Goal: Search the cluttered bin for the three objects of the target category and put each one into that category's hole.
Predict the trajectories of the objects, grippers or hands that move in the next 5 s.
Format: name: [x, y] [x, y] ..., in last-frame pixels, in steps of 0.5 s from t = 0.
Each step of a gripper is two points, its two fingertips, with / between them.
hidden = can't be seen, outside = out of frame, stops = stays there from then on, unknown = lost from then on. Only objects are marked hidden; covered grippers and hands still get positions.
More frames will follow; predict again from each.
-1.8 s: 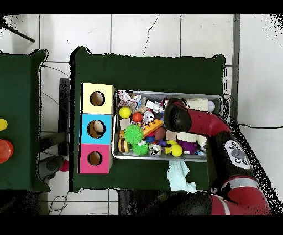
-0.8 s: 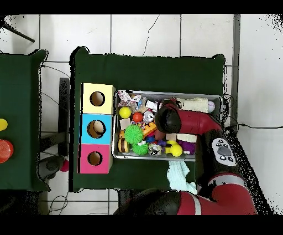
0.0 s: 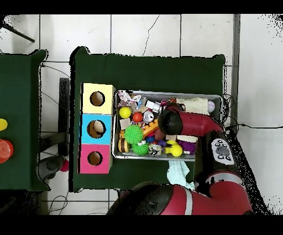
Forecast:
orange tiger plush toy: [175, 106] [175, 106] [175, 106] [175, 106] [175, 106] [175, 106] [175, 106] [175, 105] [177, 102] [178, 99] [177, 99]
gripper: [171, 104]/[179, 103] [171, 104]/[179, 104] [171, 104]/[179, 103] [172, 103]/[180, 102] [172, 103]/[180, 102] [176, 102]/[177, 102] [177, 102]/[177, 102] [177, 102]/[178, 102] [179, 101]/[179, 101] [179, 97]/[180, 97] [179, 96]/[179, 96]

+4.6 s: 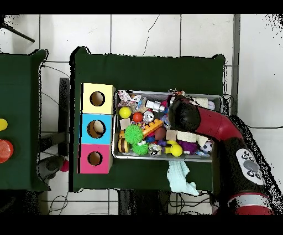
orange tiger plush toy: [178, 99] [176, 99] [169, 105] [161, 109] [154, 113] [145, 117] [134, 124] [125, 132] [120, 138] [116, 142] [111, 146]
cream woven cloth: [193, 120] [192, 120] [190, 120] [186, 120] [181, 120] [174, 120] [164, 121] [156, 124] [151, 126] [148, 128] [145, 130]
gripper: [180, 96]/[180, 96] [178, 96]/[178, 96] [168, 102]/[168, 102] [162, 105]/[162, 105] [155, 111]/[155, 111] [148, 115]/[149, 115] [139, 118]/[139, 119] [127, 127]/[128, 127] [122, 135]/[122, 135] [119, 137]/[119, 137] [113, 140]/[113, 140]

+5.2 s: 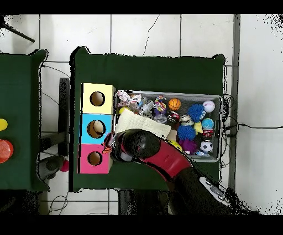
orange tiger plush toy: [109, 149] [107, 150] [105, 151] [103, 152] [103, 152] [101, 152] [99, 150] stops
gripper: [111, 143]/[111, 143] [109, 145]/[109, 145] [104, 145]/[111, 147] [101, 146]/[110, 149] [101, 146]/[110, 149] [98, 148]/[107, 151] [93, 152]/[103, 154] [93, 149]/[103, 151] [103, 133]/[113, 135] [113, 122]/[118, 123] [115, 122]/[115, 122]

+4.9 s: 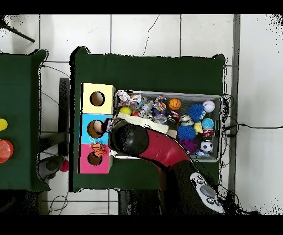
gripper: [115, 122]/[115, 122] [115, 122]/[115, 122] [113, 127]/[113, 127] [114, 128]/[114, 128] [114, 131]/[114, 131] [112, 132]/[112, 132] [106, 137]/[106, 137] [103, 139]/[103, 139] stops

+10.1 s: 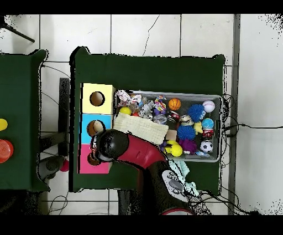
orange tiger plush toy: [97, 152] [96, 153] [94, 156] [93, 157] stops
gripper: [103, 143]/[103, 143] [102, 146]/[102, 146] [101, 148]/[101, 148] [100, 149]/[100, 149] [100, 149]/[100, 149] [103, 149]/[103, 149] [103, 151]/[103, 151] [102, 152]/[102, 152] [101, 156]/[101, 156] [101, 157]/[101, 157] [100, 160]/[100, 160]

